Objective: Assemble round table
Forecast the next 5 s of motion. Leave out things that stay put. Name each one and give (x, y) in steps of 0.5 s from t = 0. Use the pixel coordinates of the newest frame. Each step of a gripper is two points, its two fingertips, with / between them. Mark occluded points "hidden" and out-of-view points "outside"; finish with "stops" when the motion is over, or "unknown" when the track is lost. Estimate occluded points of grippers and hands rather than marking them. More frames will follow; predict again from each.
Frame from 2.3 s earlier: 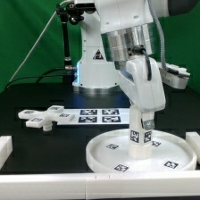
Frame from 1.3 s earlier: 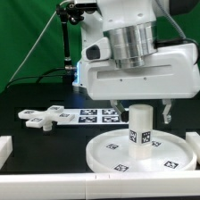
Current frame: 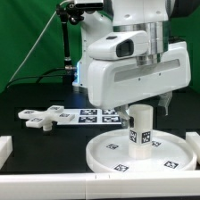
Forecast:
gripper: (131, 126)/(159, 117) (136, 130)/(150, 117) (143, 132)/(141, 118) (144, 130)/(139, 120) (143, 129)/(141, 120) (139, 129)/(145, 121) (133, 128)/(150, 122) (131, 126)/(152, 123) (130, 125)/(153, 125) (131, 124)/(152, 127) (135, 123)/(148, 129)

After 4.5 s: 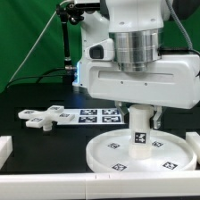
gripper: (131, 124)/(152, 127) (135, 123)/(148, 129) (139, 123)/(145, 130) (139, 121)/(149, 132) (135, 110)/(154, 117) (135, 111)/(154, 118) (130, 113)/(160, 115) (126, 116)/(162, 113) (109, 117)/(142, 110) (82, 113)/(110, 105) (58, 111)/(86, 105)

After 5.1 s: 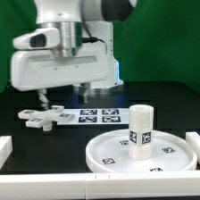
gripper: (49, 109)/(78, 104) (34, 107)/(63, 103) (29, 108)/(57, 105) (28, 109)/(57, 106) (26, 113)/(54, 109) (27, 114)/(55, 110) (30, 115)/(58, 111) (30, 116)/(58, 112) (31, 118)/(58, 113) (30, 119)/(57, 114) (34, 119)/(53, 115)

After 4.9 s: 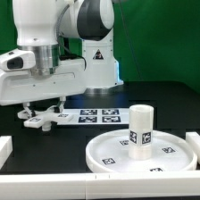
white cross-shaped table base: (46, 118) (45, 116) (91, 87) (122, 85) (141, 86) (146, 93) (145, 94) (142, 94) (142, 97) (141, 101) (141, 102)
gripper: (33, 119)/(54, 115) (35, 116)/(54, 113) (73, 89)/(94, 86) (119, 81)/(144, 78) (120, 82)/(145, 80) (132, 92)/(157, 89) (132, 92)/(157, 90) (128, 90)/(153, 88) (128, 96)/(153, 93) (128, 100)/(152, 98) (127, 101)/(151, 98)

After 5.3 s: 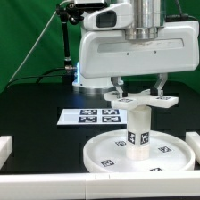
gripper: (127, 101)/(152, 98) (126, 101)/(152, 100) (133, 99)/(153, 101) (137, 98)/(149, 102) (141, 98)/(144, 102) (146, 98)/(138, 102) (149, 88)/(140, 93) (147, 85)/(145, 88) (145, 85)/(166, 83) (138, 86)/(170, 82) (135, 88)/(174, 83)

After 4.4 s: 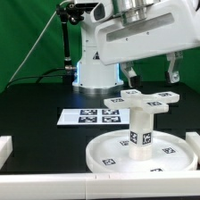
white round tabletop: (142, 157) (142, 157) (142, 157) (142, 157) (142, 157) (142, 157) (142, 157) (138, 157) (132, 157) (131, 157) (135, 156)
white cylindrical table leg: (141, 133) (141, 133) (141, 133) (141, 133) (141, 133) (141, 133) (141, 133) (138, 133) (131, 134) (130, 134) (134, 133)
white cross-shaped table base: (142, 102) (142, 102) (142, 102) (142, 102) (142, 102) (142, 102) (142, 102) (138, 102) (132, 103) (131, 103) (134, 103)
gripper: (138, 86)/(170, 82) (135, 87)/(174, 82) (136, 93)/(172, 87) (134, 98)/(158, 91) (136, 98)/(147, 91) (136, 101)/(148, 93) (134, 104)/(146, 96) (133, 106)/(142, 100) (128, 106)/(138, 100) (117, 105)/(140, 102) (122, 104)/(147, 102)

